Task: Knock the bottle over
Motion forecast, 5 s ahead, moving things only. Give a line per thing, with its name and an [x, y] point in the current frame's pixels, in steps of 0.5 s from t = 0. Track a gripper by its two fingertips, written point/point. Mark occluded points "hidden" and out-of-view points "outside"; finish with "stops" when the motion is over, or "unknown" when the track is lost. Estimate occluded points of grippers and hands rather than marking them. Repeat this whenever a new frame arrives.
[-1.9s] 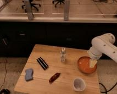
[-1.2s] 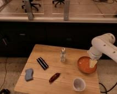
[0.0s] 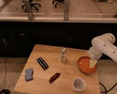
robot's right gripper: [90, 68]/[87, 55] [90, 68]/[87, 55] [90, 68]/[87, 55] [90, 67]/[87, 55] [89, 65]/[86, 53] [86, 60]/[84, 54] [82, 56]/[81, 55] [75, 54]/[75, 53] [72, 54]/[72, 53] [70, 54]/[70, 53] [68, 55]/[68, 54]

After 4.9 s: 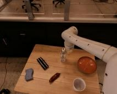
robot's right gripper: [68, 54]/[67, 54] [68, 54]/[67, 54] [67, 54]/[67, 54] [67, 54]/[66, 54] [67, 54]/[66, 54] [67, 54]/[67, 54] [66, 54]/[66, 54] [66, 54]/[66, 54] [66, 54]/[66, 53] [66, 54]/[66, 53] [65, 54]/[65, 53]

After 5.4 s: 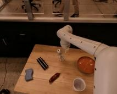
clear plastic bottle with white cap: [61, 55] [56, 59] [54, 61] stops
robot's right gripper: [65, 54]/[64, 53] [65, 54]/[64, 53] [63, 54]/[62, 53] stops

